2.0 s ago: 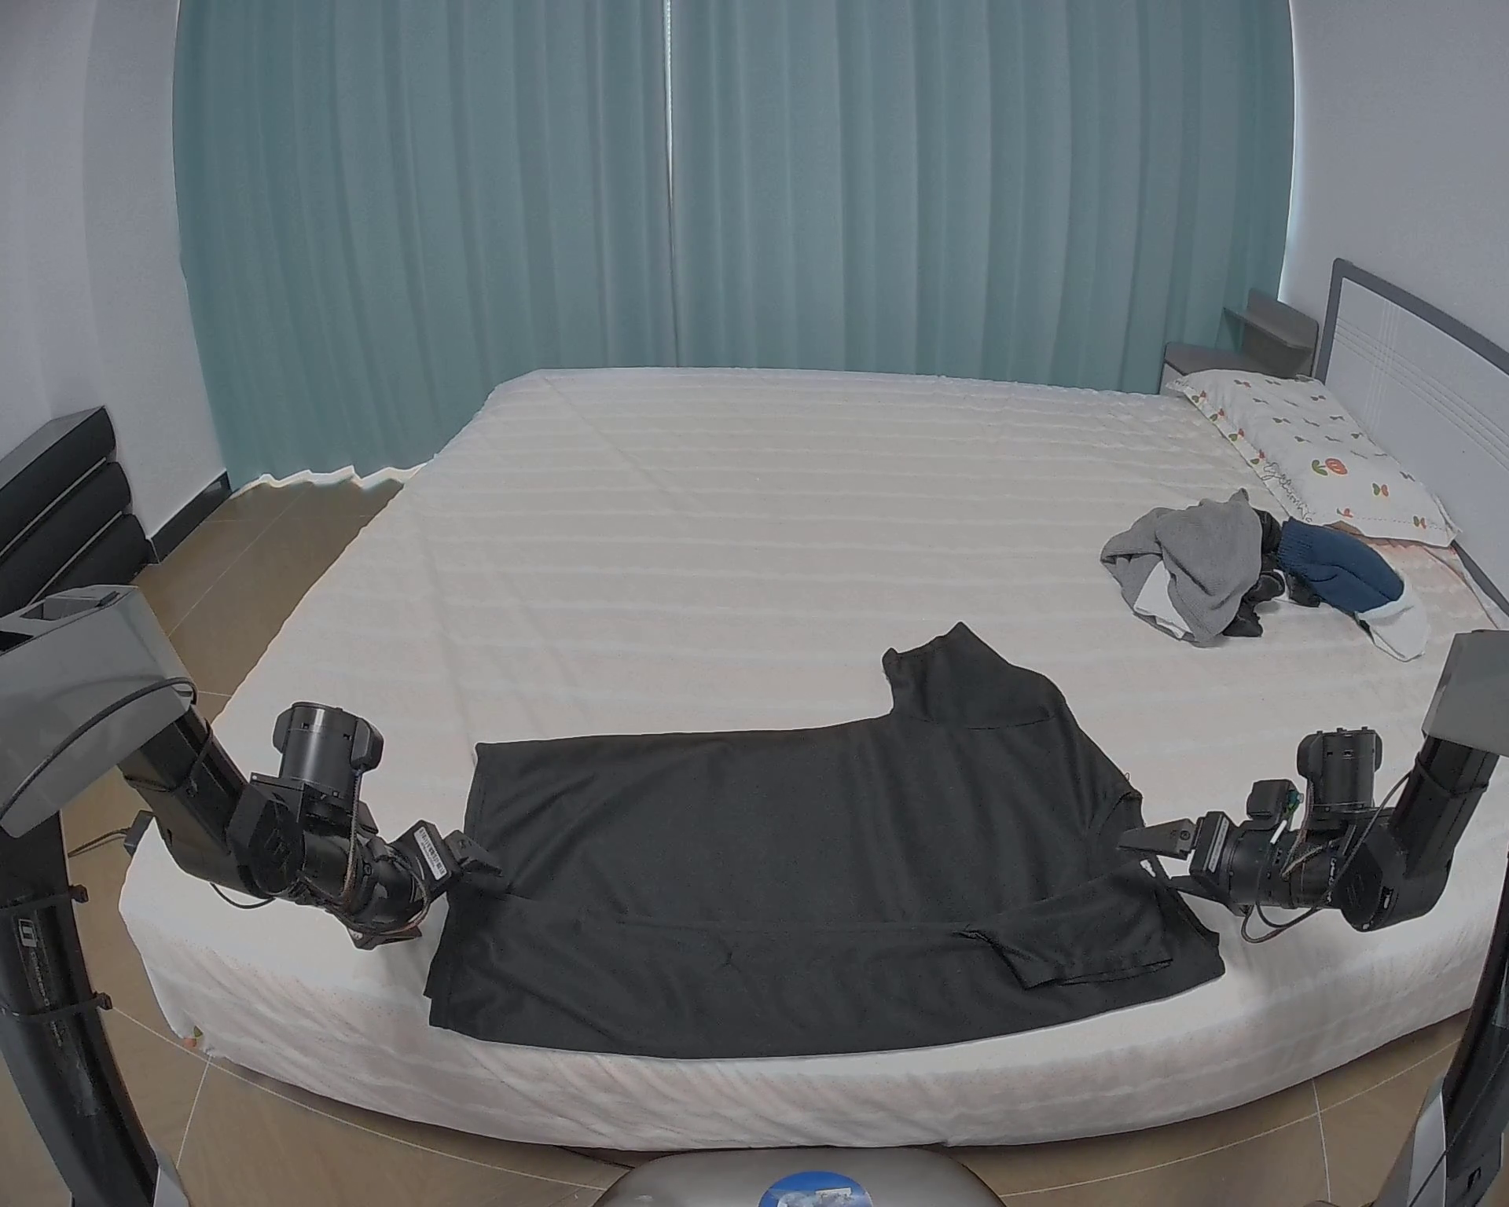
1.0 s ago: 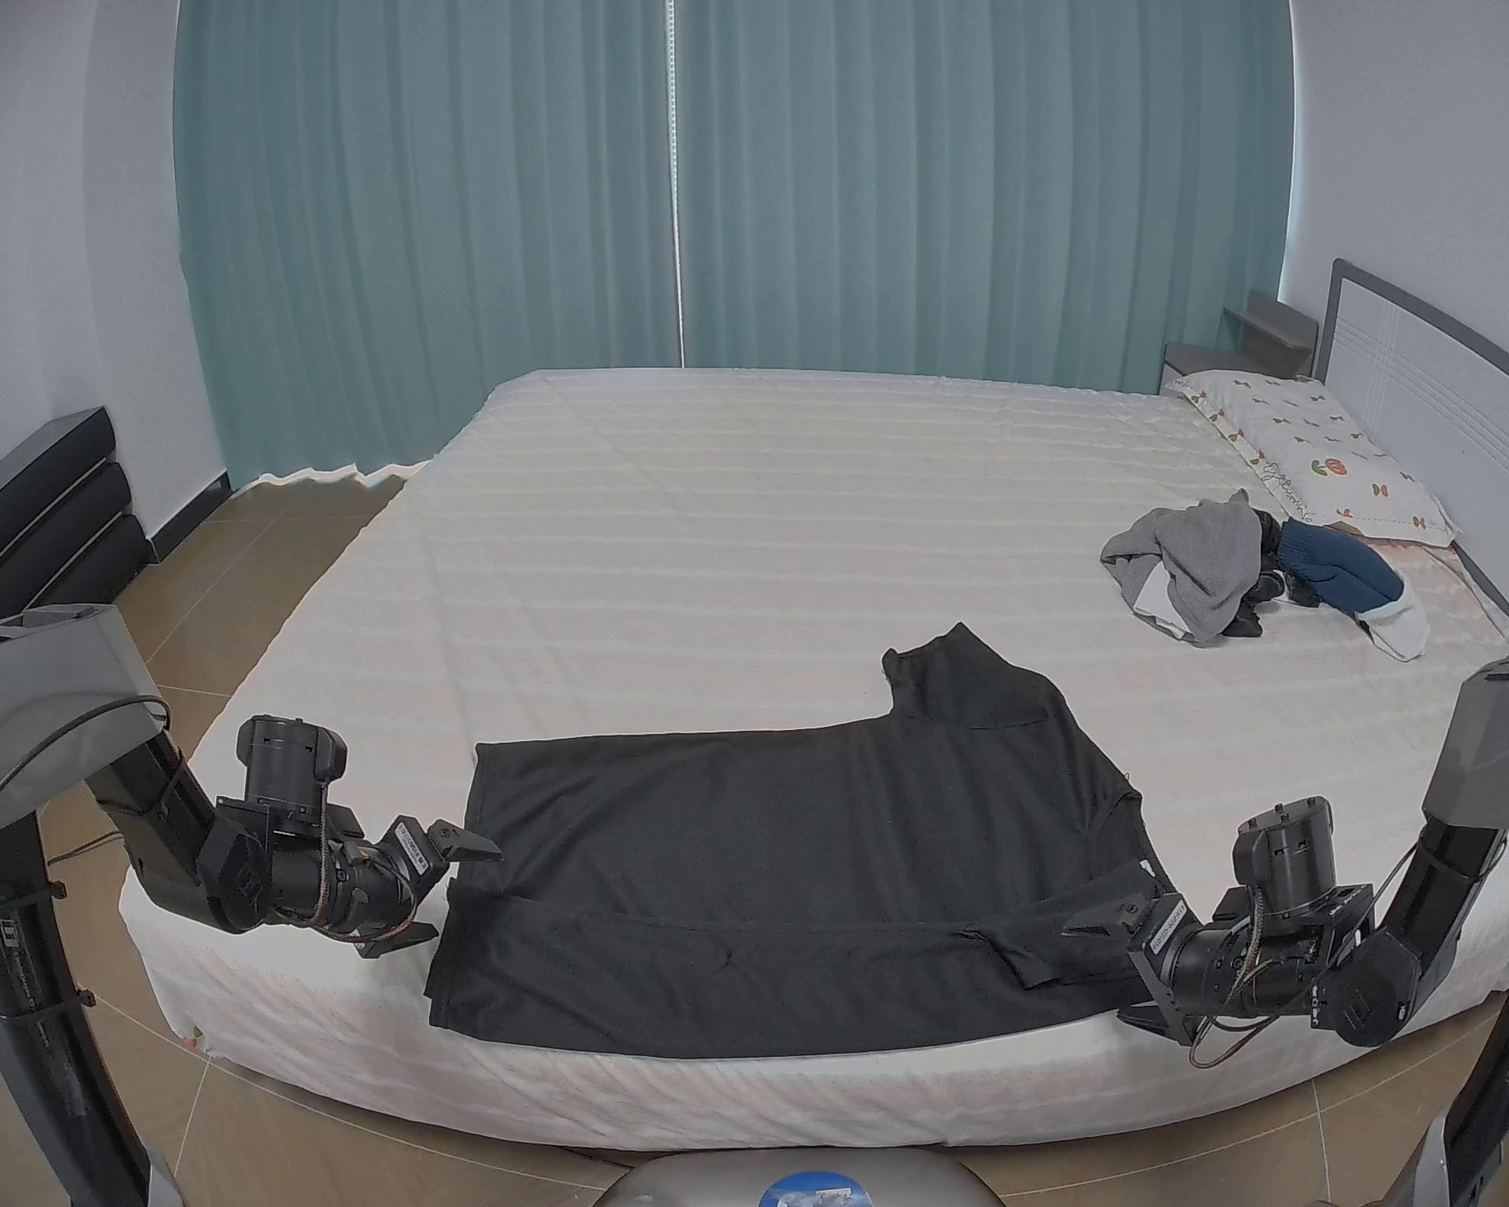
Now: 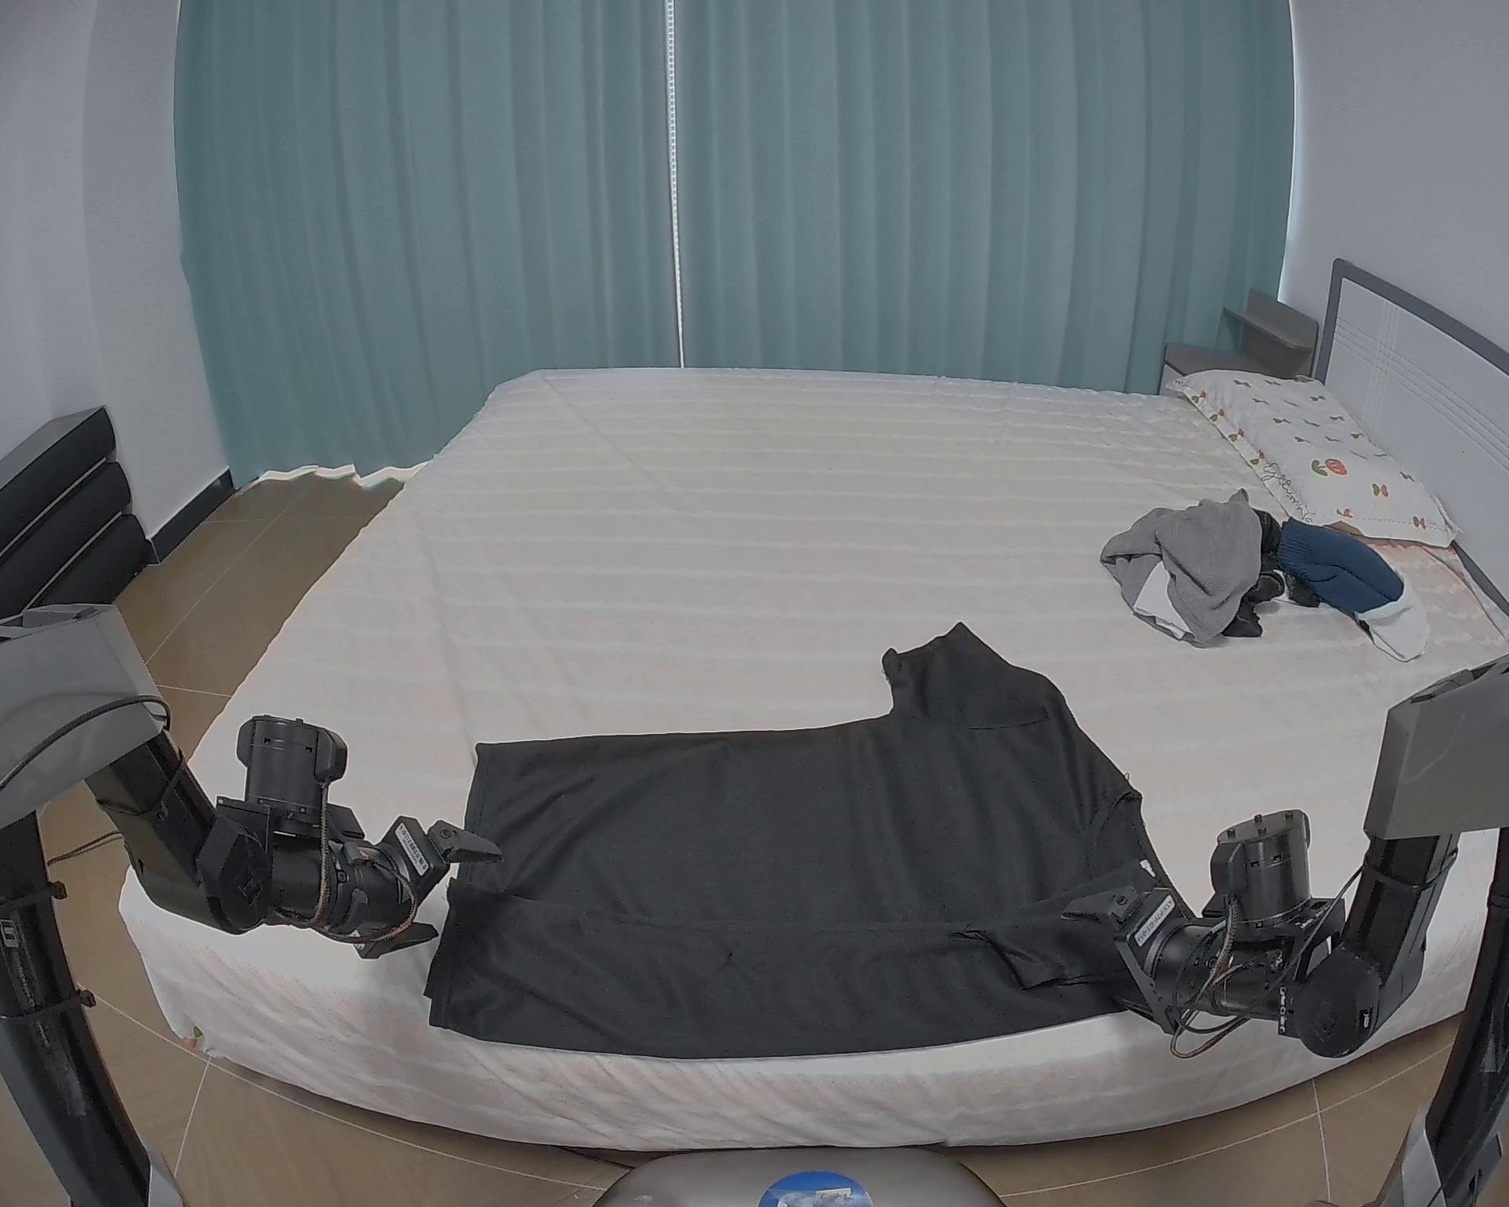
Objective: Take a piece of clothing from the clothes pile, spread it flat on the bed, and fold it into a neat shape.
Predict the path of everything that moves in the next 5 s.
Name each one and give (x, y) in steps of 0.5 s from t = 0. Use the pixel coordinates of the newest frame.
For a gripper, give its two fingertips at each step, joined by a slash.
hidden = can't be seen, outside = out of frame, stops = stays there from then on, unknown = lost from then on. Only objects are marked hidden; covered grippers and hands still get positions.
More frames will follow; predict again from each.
black T-shirt: (823, 875) (823, 875) (823, 875) (823, 875) (823, 875) (808, 877) (797, 894) (795, 916) (795, 933) stops
robot's left gripper: (434, 930)/(496, 856) (435, 930)/(497, 857) (435, 930)/(497, 857) (436, 930)/(498, 857) (433, 928)/(494, 854) (434, 919)/(493, 840) (434, 910)/(493, 829) (416, 878)/(467, 789) (390, 782)/(443, 697) (436, 785)/(496, 723) (416, 799)/(474, 738)
robot's right gripper: (1074, 902)/(1120, 983) (1075, 904)/(1116, 977) (1101, 942)/(1103, 946) (1100, 943)/(1121, 977) (1093, 862)/(1144, 940) (1090, 775)/(1134, 860) (1097, 775)/(1140, 860) (1097, 777)/(1140, 862) (1098, 776)/(1141, 862) (1086, 792)/(1130, 876) (1083, 799)/(1127, 881)

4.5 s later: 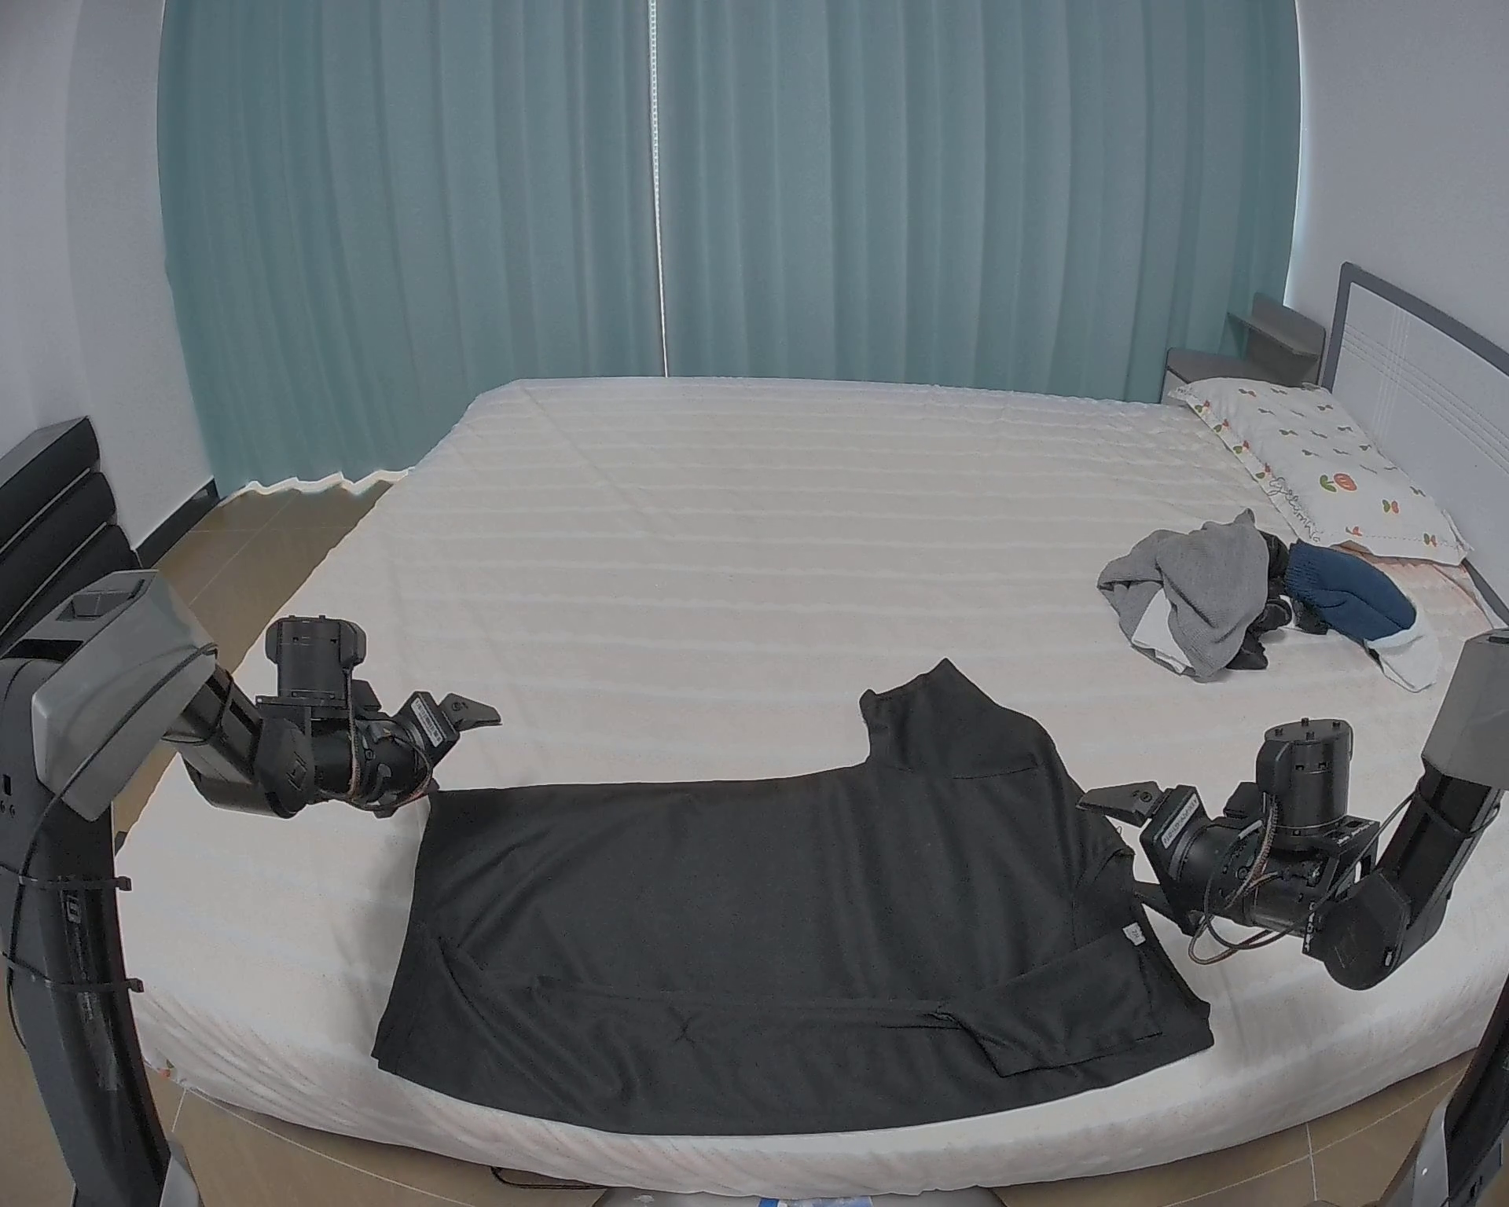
robot's left gripper: (436, 785)/(496, 723) (416, 799)/(474, 738) (432, 810)/(491, 751) (454, 792)/(458, 788) (436, 757)/(439, 753) (428, 750)/(431, 746) (427, 749)/(429, 745) (417, 747)/(420, 743) (394, 726)/(397, 722) (389, 745)/(393, 741) (381, 771)/(385, 768)
robot's right gripper: (1086, 792)/(1130, 876) (1083, 799)/(1127, 881) (1082, 797)/(1126, 879) (1082, 778)/(1129, 856) (1031, 700)/(1091, 757) (997, 681)/(1063, 723) (1002, 697)/(1042, 723) (1044, 710)/(1047, 712) (1068, 669)/(1071, 672) (1093, 665)/(1096, 668) (1112, 716)/(1115, 719)

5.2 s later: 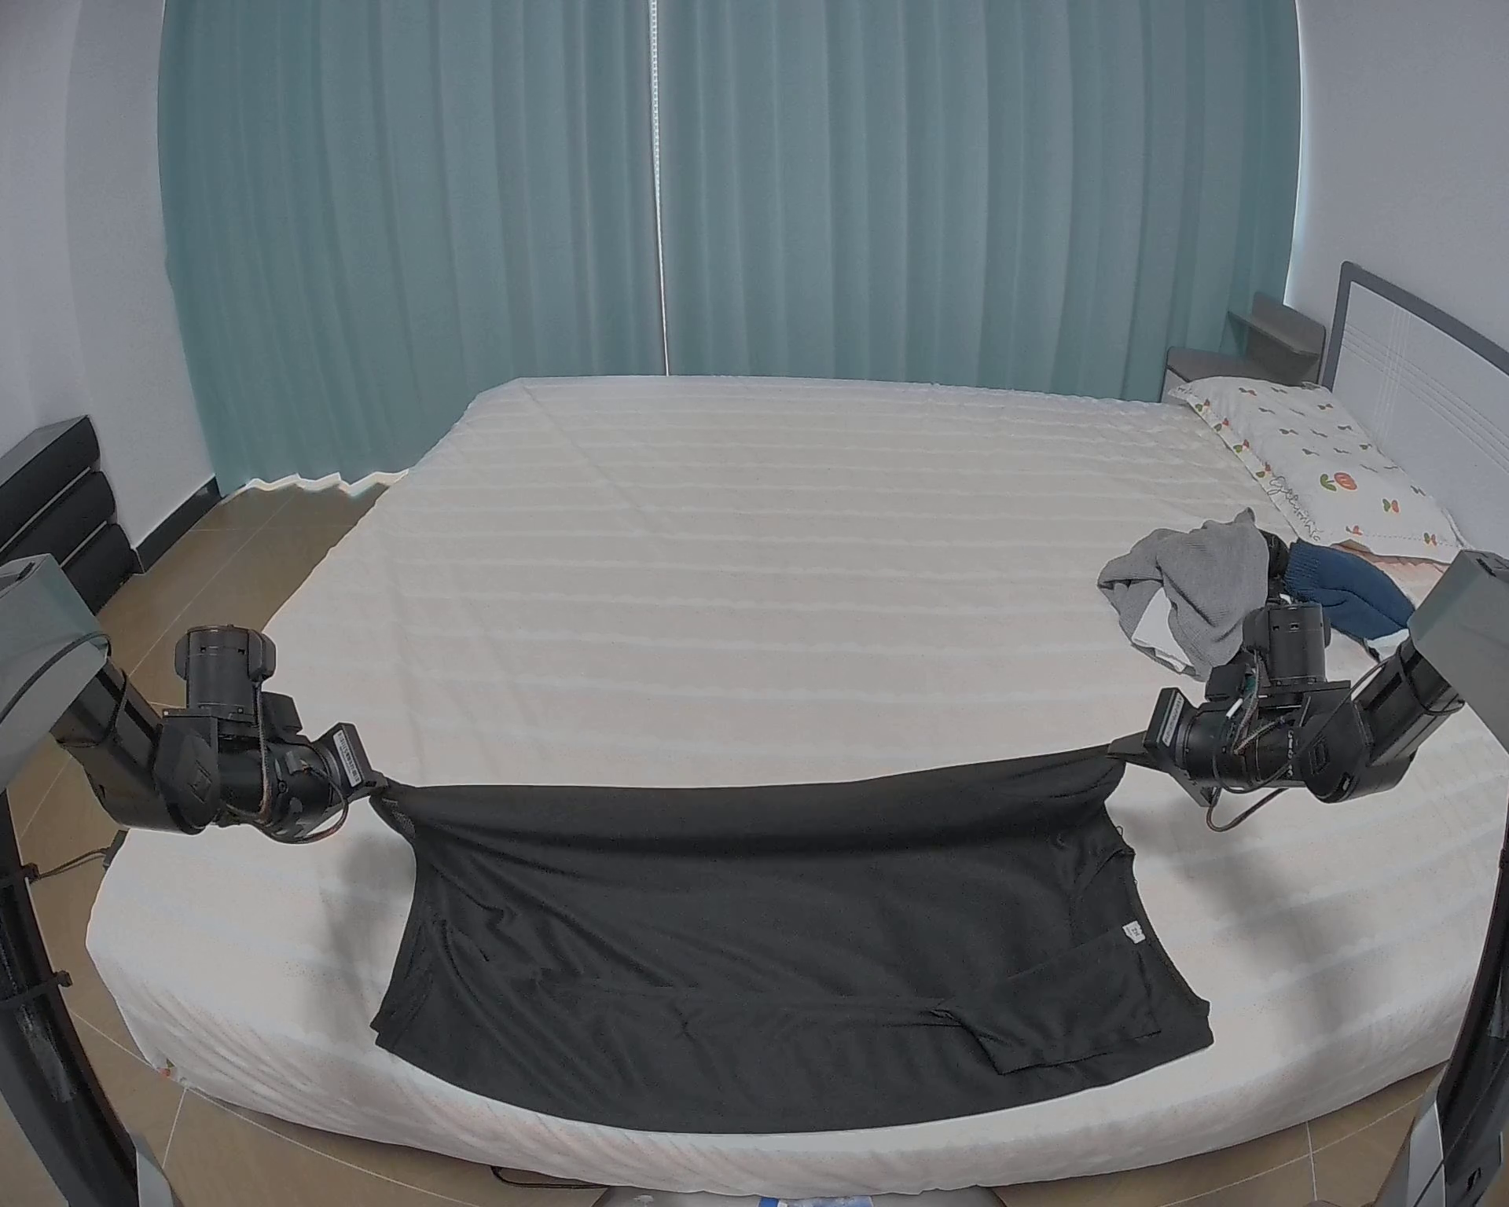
black T-shirt: (785, 950) (790, 983) stops
robot's left gripper: (377, 791)/(381, 789) (377, 889)/(381, 887) (387, 936)/(391, 935) (361, 957)/(445, 930) (362, 894)/(435, 836) (397, 880)/(456, 831) (413, 857)/(416, 853) (413, 852)/(417, 847) (414, 852)/(418, 848) (414, 852)/(418, 848) (406, 862)/(425, 840)
robot's right gripper: (1121, 743)/(1124, 746) (1136, 851)/(1139, 853) (1126, 899)/(1133, 902) (1101, 851)/(1162, 888) (1106, 809)/(1160, 870) (1103, 801)/(1152, 867) (1095, 800)/(1145, 864) (1089, 796)/(1140, 858) (1090, 799)/(1128, 842) (1115, 820)/(1118, 824) (1118, 818)/(1123, 825)

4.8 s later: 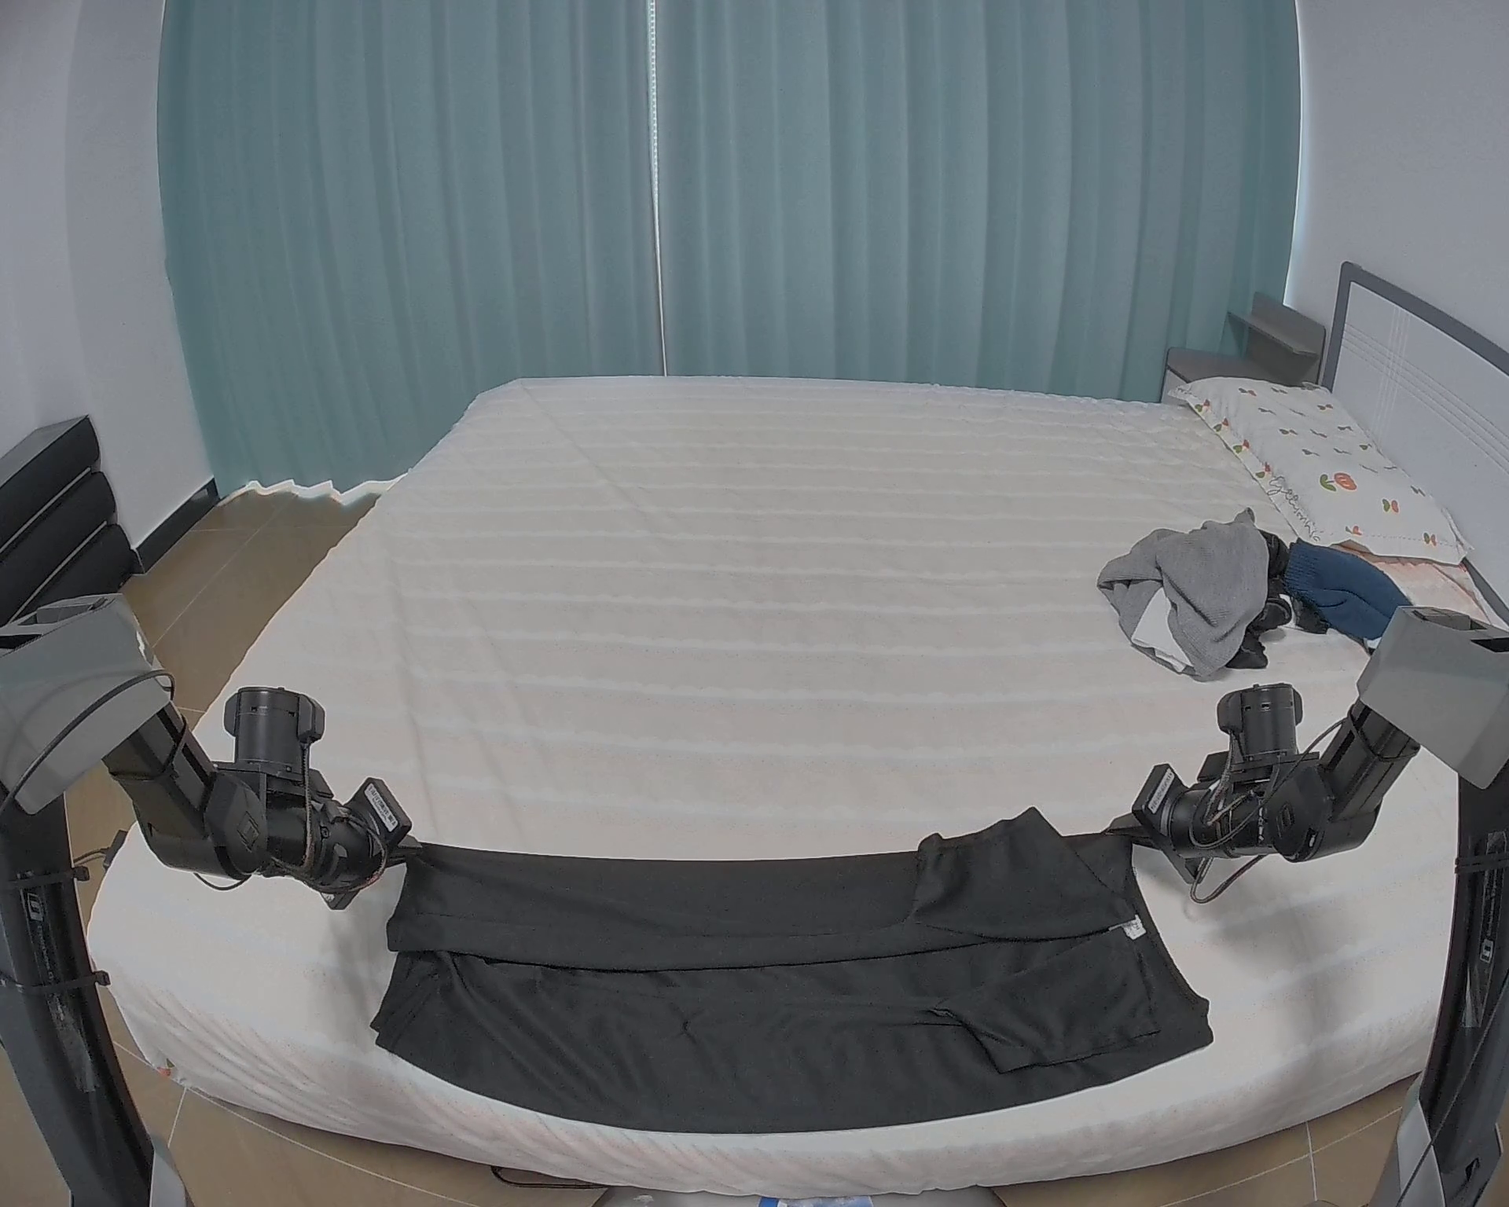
robot's left gripper: (414, 852)/(417, 848) (387, 886)/(447, 817) (388, 899)/(444, 825) (387, 898)/(443, 823) (387, 897)/(443, 823) (387, 897)/(442, 823) (384, 907)/(441, 833) (402, 881)/(465, 812) (424, 838)/(428, 834) (417, 835)/(422, 829) (383, 868)/(437, 793)
robot's right gripper: (1118, 817)/(1122, 822) (1096, 781)/(1142, 841) (1072, 776)/(1128, 823) (1038, 825)/(1100, 860) (1081, 879)/(1084, 880) (1103, 892)/(1109, 894) (1095, 853)/(1152, 895) (1132, 819)/(1175, 885) (1144, 820)/(1185, 888) (1143, 825)/(1185, 892) (1141, 833)/(1183, 900)

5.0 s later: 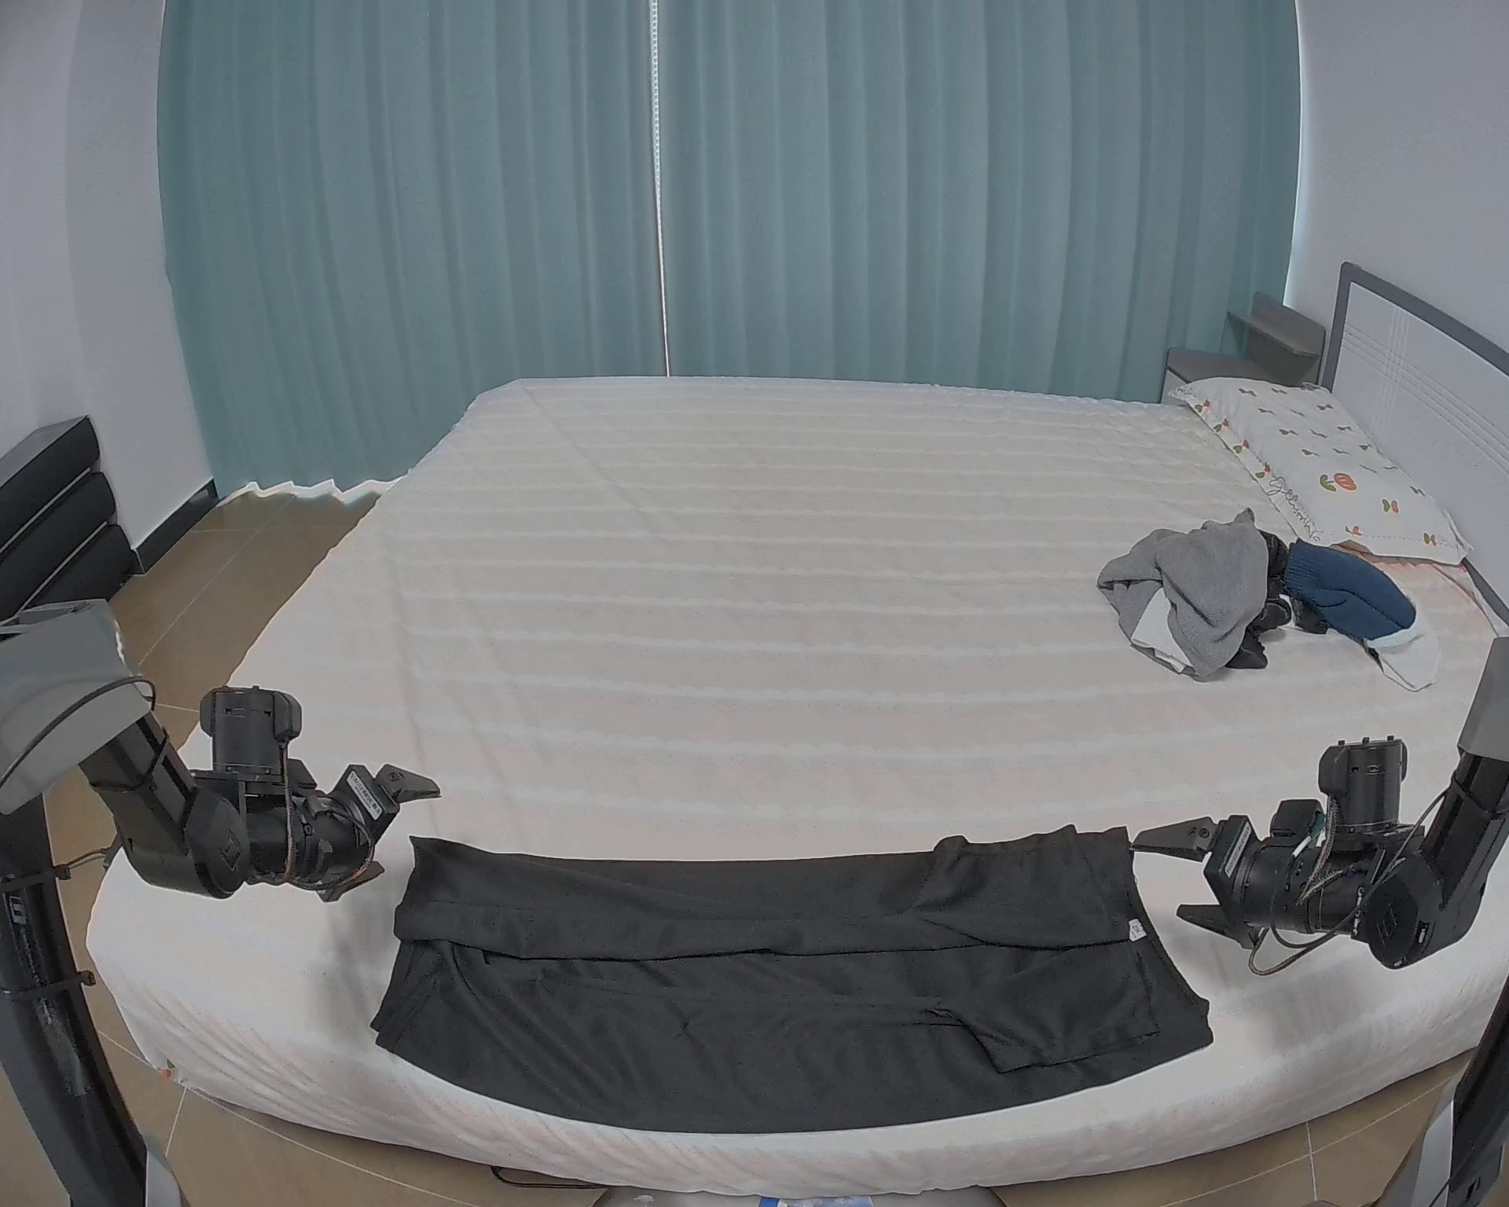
black T-shirt: (792, 983) (792, 983) (792, 978) (804, 950) stops
robot's left gripper: (383, 868)/(437, 793) (375, 964)/(448, 926) (385, 979)/(457, 938) (407, 955)/(477, 915) (415, 988)/(490, 951) (409, 993)/(485, 957) (428, 990)/(433, 988) (423, 1012)/(428, 1010) (386, 1016)/(459, 987) (387, 958)/(455, 902) (422, 951)/(490, 897)
robot's right gripper: (1141, 833)/(1183, 900) (1138, 842)/(1181, 908) (1136, 853)/(1180, 918) stops

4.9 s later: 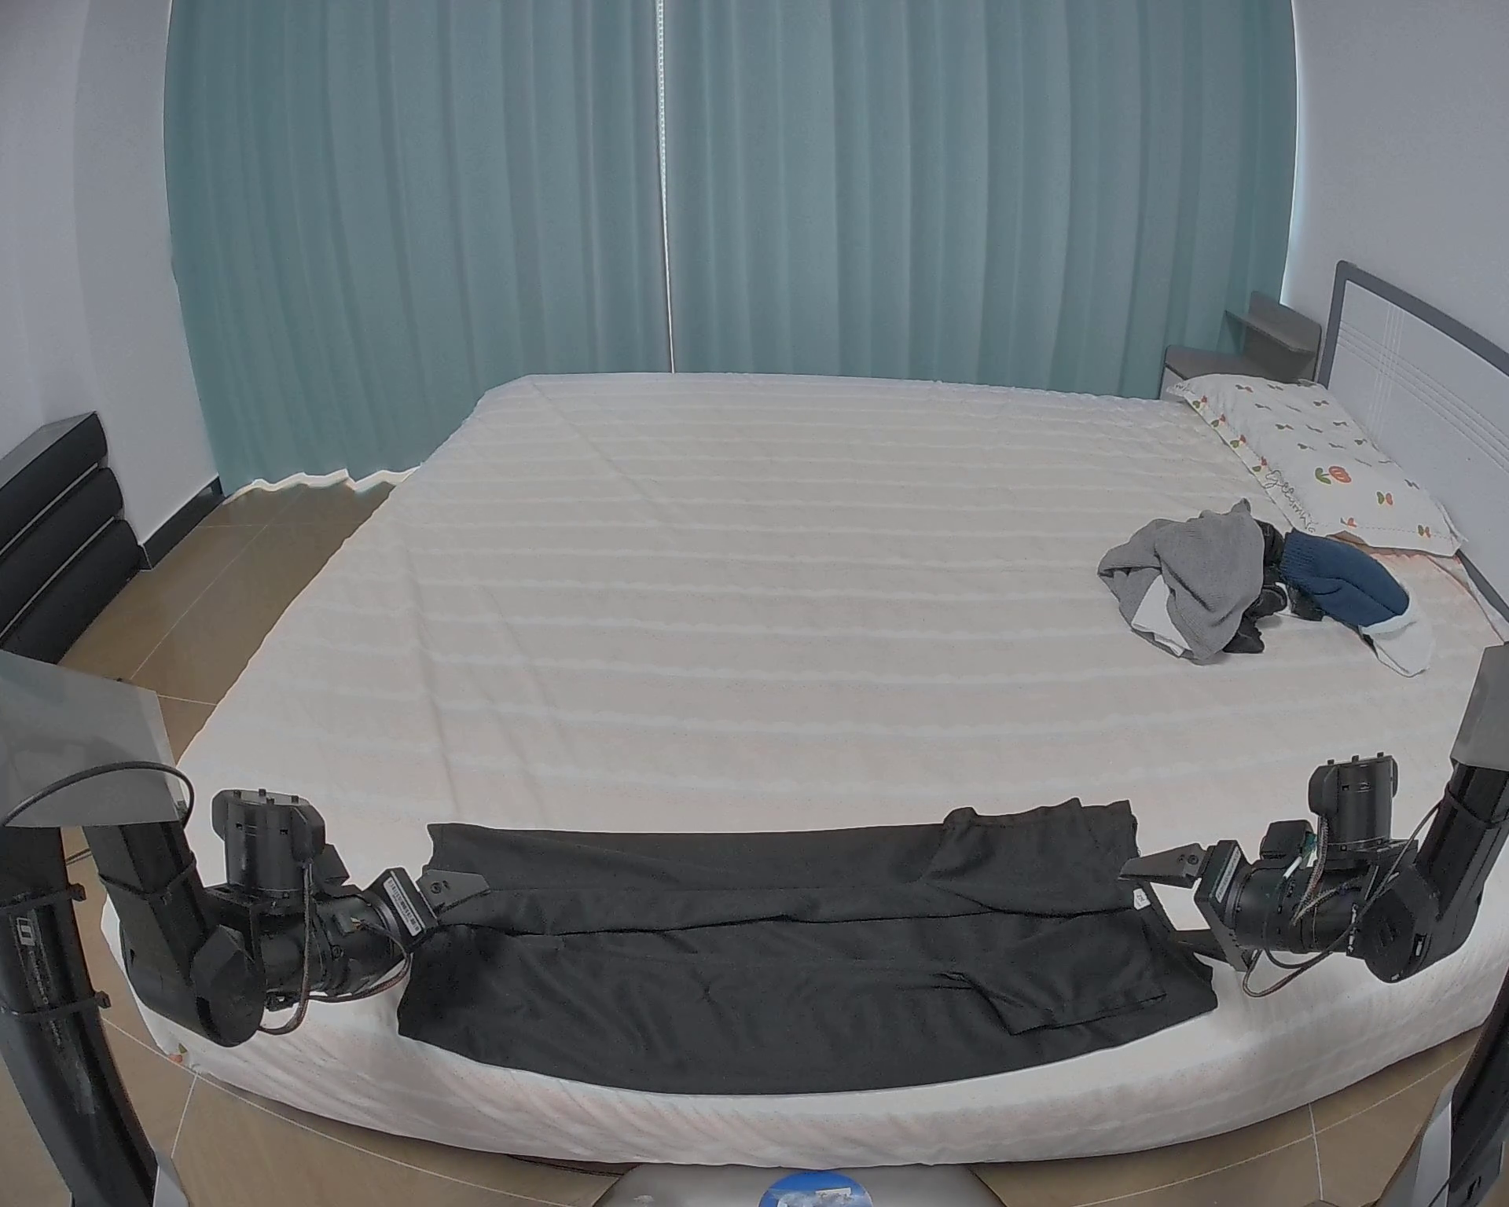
robot's left gripper: (418, 944)/(486, 890) (442, 944)/(452, 936) (423, 948)/(427, 945) (417, 955)/(467, 916) (447, 944)/(469, 928) (436, 949)/(440, 947) (436, 948)/(440, 945) (427, 955)/(450, 938) (392, 940)/(457, 885) (419, 919)/(488, 870) (459, 915)/(482, 900)

